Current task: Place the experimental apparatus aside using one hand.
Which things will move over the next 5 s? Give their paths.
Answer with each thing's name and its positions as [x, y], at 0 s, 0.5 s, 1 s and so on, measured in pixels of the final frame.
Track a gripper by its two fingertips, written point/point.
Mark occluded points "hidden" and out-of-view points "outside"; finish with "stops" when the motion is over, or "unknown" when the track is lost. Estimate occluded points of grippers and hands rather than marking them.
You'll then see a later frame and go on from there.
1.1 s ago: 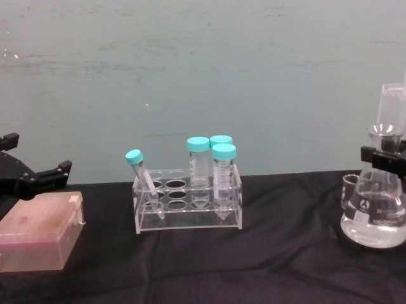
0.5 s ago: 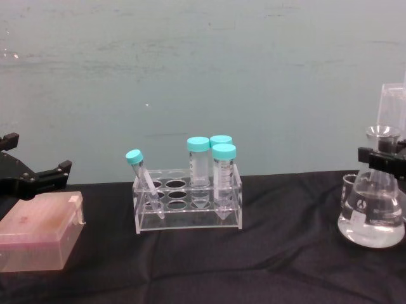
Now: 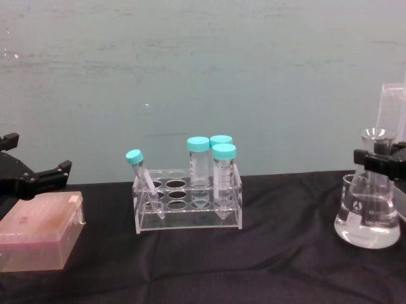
robot's right gripper: [359, 154]/[376, 147] [355, 157]/[373, 150] [355, 157]/[372, 151] [355, 158]/[372, 151] [347, 162]/[380, 149] [346, 162]/[383, 148] [345, 155]/[381, 140] [348, 148]/[385, 133] [349, 138]/[386, 123] [349, 127]/[386, 111] [349, 119]/[385, 100]

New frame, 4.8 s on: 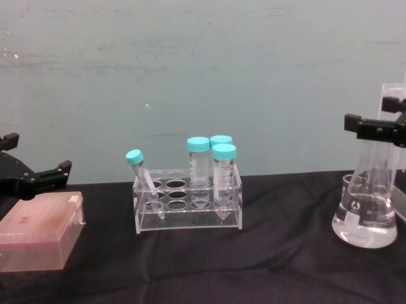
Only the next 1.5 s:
robot's right gripper: [348, 121]/[384, 103] [363, 126]/[398, 108] [383, 156]/outside [387, 178]/outside

